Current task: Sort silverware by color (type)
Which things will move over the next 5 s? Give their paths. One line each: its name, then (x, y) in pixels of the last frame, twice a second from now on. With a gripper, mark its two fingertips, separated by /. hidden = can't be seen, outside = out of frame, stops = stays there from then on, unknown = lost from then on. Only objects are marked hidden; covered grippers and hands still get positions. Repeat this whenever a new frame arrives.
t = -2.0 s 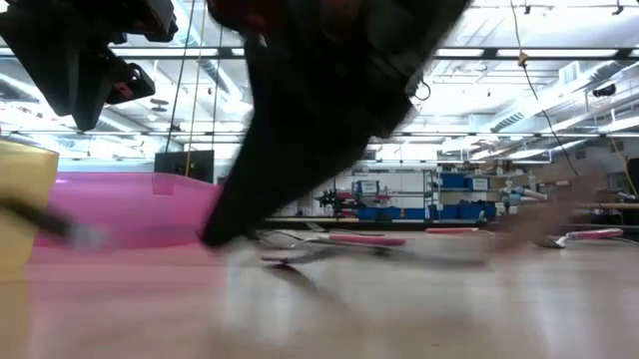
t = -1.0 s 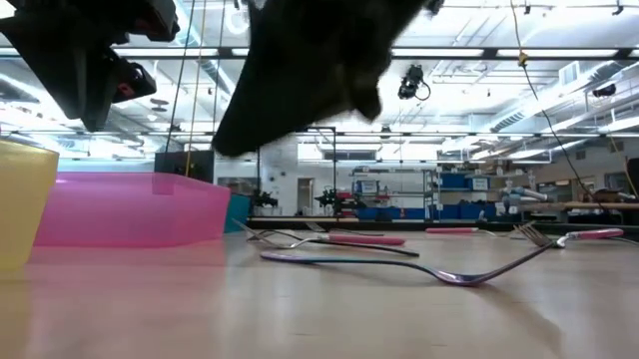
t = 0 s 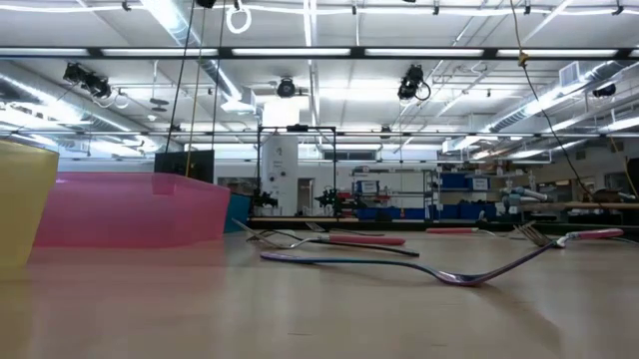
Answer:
black metal fork: hidden hidden hidden hidden (347, 3) (282, 19) (164, 15) hidden hidden hidden hidden
robot's left gripper: outside outside outside outside outside outside outside outside outside outside (63, 128)/(38, 122)
robot's right gripper: outside outside outside outside outside outside outside outside (333, 31)/(341, 31) (335, 33)/(343, 32) (334, 92)/(339, 89)

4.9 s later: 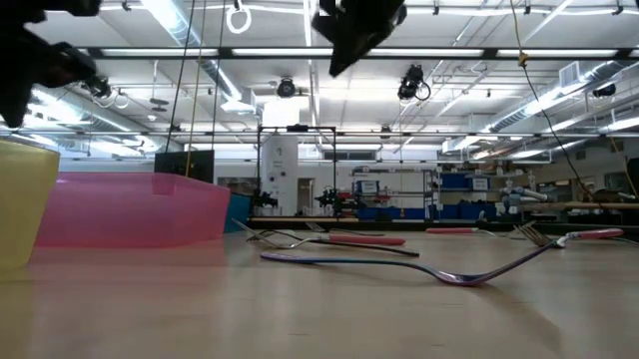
pink-handled fork: (471, 231) (471, 231) (471, 231) (471, 231) (471, 231) (471, 231) (471, 231) (473, 231) (473, 231) (466, 231) (430, 200)
robot's left gripper: (18, 123)/outside (144, 144)/(134, 144) (164, 150)/(161, 151) (194, 147)/(195, 148) (198, 149)/(201, 151) (215, 140)/(219, 141) (216, 139)/(220, 141) (217, 138)/(221, 140) stops
robot's right gripper: (334, 77)/(339, 74) (339, 125)/(342, 122) (347, 144)/(349, 145) (349, 148)/(351, 148) (349, 146)/(352, 145) (394, 162)/(397, 160) (444, 199)/(449, 197) (469, 228)/(472, 226) (476, 238)/(480, 236) (475, 238)/(477, 237) (441, 211)/(442, 211)

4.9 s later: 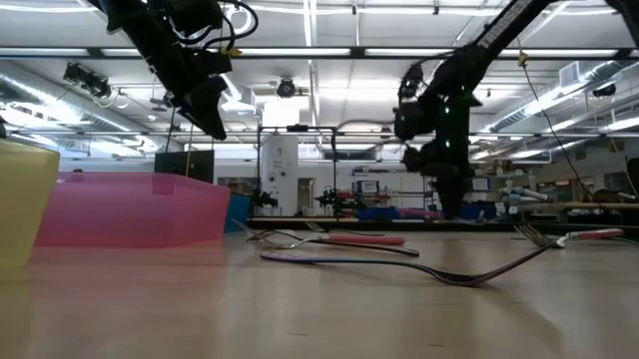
pink-handled fork: (442, 214) (380, 142) (342, 49) (337, 15) (336, 4) (326, 17) (327, 25) (326, 30) (313, 30) (303, 51) (292, 72)
robot's left gripper: (220, 137)/(224, 138) (245, 123)/(249, 121) (285, 65)/(285, 58) (293, 20)/(290, 13) (311, 3)/outside outside (325, 10)/(319, 1) (318, 1)/outside outside (320, 1)/outside (311, 40)/(310, 38)
robot's right gripper: (448, 218)/(449, 218) (381, 141)/(382, 143) (341, 43)/(339, 45) outside/(334, 2) outside (325, 6)/(322, 10) (326, 14)/(324, 17) (323, 25)/(321, 27) (312, 28)/(310, 31) (311, 37)/(310, 40) (310, 51)/(310, 57)

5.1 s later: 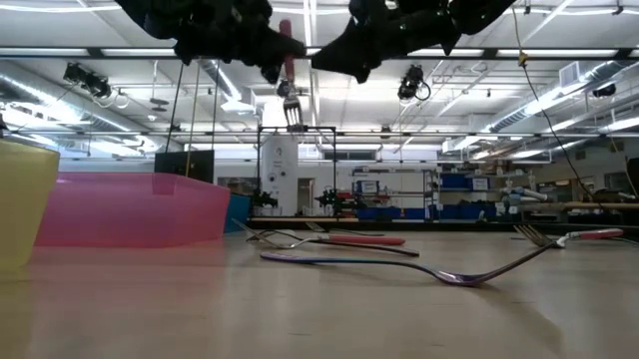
pink-handled fork: (290, 76) (231, 131) hidden hidden hidden hidden hidden hidden hidden hidden hidden
robot's left gripper: (304, 52)/(303, 50) (251, 136)/(251, 136) (201, 162)/(202, 162) (196, 191)/(198, 193) (204, 192)/(206, 195) (222, 188)/(224, 192) (243, 185)/(242, 189) (255, 182)/(250, 186) (282, 161)/(281, 162) (294, 145)/(291, 144) (293, 145)/(290, 144)
robot's right gripper: (313, 58)/(314, 64) (322, 78)/(322, 83) (323, 81)/(323, 86) (327, 87)/(326, 92) (329, 92)/(329, 97) (344, 108)/(343, 114) (380, 145)/(381, 149) (371, 153)/(373, 158) (358, 144)/(355, 149) (437, 208)/(434, 213) (588, 213)/(575, 227)

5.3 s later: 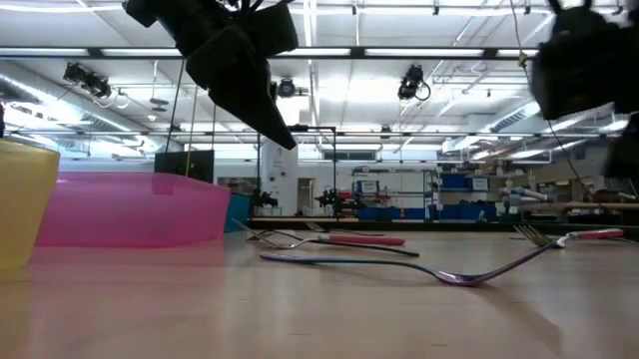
robot's left gripper: (293, 146)/(291, 144) (292, 146)/(291, 144) (293, 145)/(292, 143) (293, 146)/(291, 144) (293, 146)/(291, 144) (293, 145)/(292, 143) (294, 145)/(292, 143) (294, 146)/(292, 144) (307, 142)/(307, 140) (350, 78)/(348, 64) (370, 39)/(369, 21)
robot's right gripper: outside outside outside outside outside outside outside outside outside (532, 118)/(533, 119) (398, 69)/(399, 69)

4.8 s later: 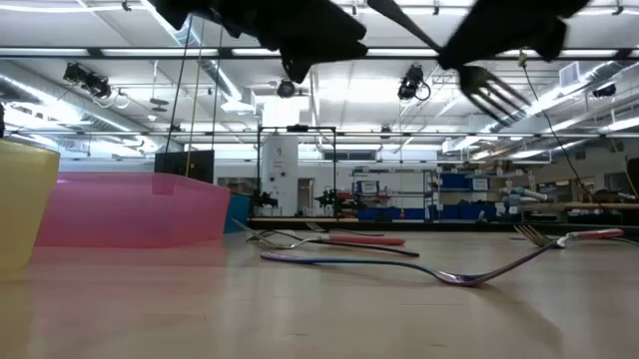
black metal fork: (447, 57) (396, 59) (369, 78) (324, 89) (257, 89) (190, 88) hidden hidden hidden hidden hidden
robot's left gripper: (365, 50)/(364, 33) (371, 43)/(369, 27) (366, 61)/(366, 60) (355, 86)/(355, 85) (317, 89)/(317, 89) (218, 73)/(218, 73) outside outside outside outside outside
robot's right gripper: (436, 69)/(436, 69) (370, 71)/(371, 72) (364, 87)/(365, 87) (357, 108)/(361, 110) (354, 110)/(360, 113) (364, 126)/(369, 126) (365, 132)/(372, 133) (364, 134)/(371, 135) (363, 133)/(370, 135) (364, 133)/(371, 135) (369, 136)/(375, 140)

